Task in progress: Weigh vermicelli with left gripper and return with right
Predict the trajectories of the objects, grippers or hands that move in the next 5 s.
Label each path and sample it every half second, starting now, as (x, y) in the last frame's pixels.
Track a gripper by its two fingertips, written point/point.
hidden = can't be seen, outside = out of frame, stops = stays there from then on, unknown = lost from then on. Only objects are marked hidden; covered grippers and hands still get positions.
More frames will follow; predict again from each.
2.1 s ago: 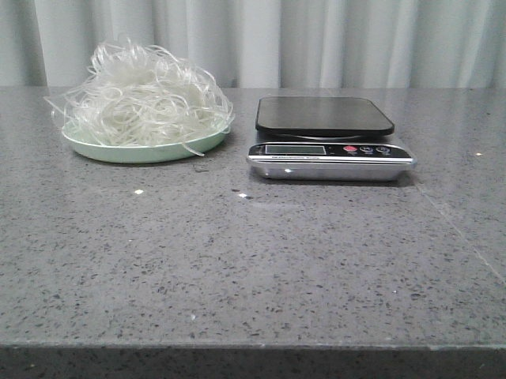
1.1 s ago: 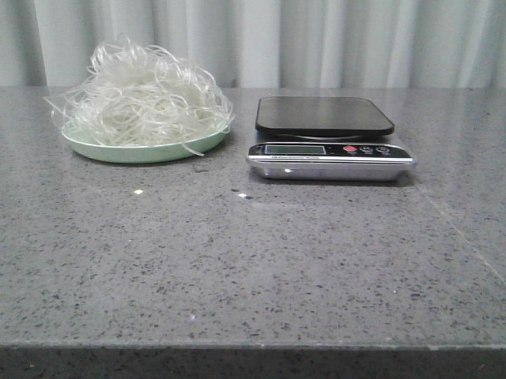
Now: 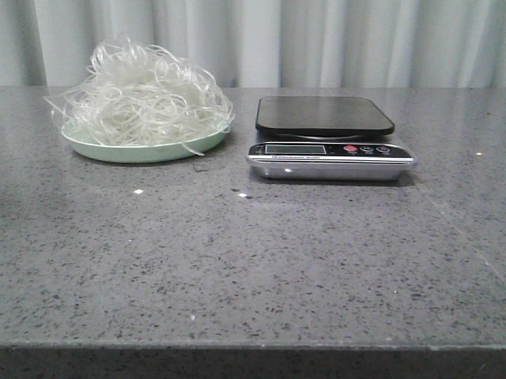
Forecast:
white vermicelli bundle: (145, 102) (145, 102) (145, 102) (148, 107) (161, 86) (179, 46) (197, 6) (296, 26) (333, 83) stops
left gripper: outside outside (78, 62)/(140, 43) (104, 86)/(158, 75) outside outside outside outside (315, 30)/(344, 24) (311, 27)/(348, 21) outside

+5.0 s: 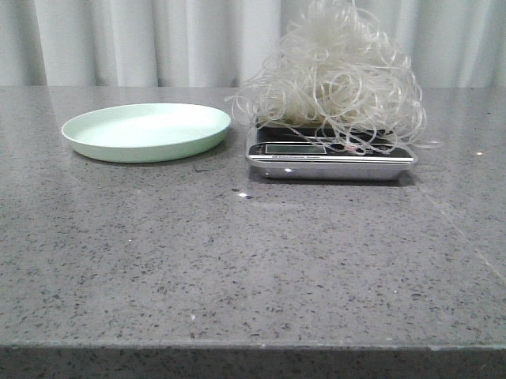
white vermicelli bundle: (337, 83) (339, 84) (341, 84) (342, 85) (343, 85) (343, 85) (335, 102) (334, 103) (338, 75) (287, 9) (157, 68)
right gripper: outside outside outside outside outside outside (307, 94)/(365, 82) (314, 93)/(361, 83) (329, 4)/(353, 6) outside outside

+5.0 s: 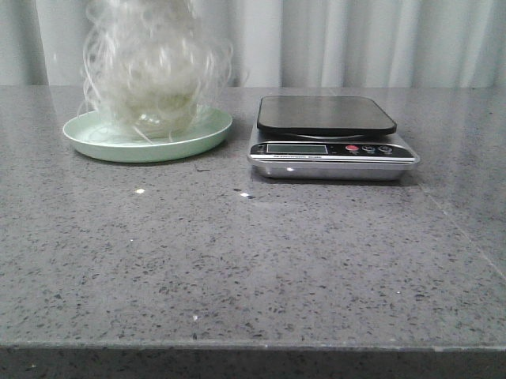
white vermicelli bundle: (153, 69) (160, 85) (166, 92) (173, 99) (177, 103) stops

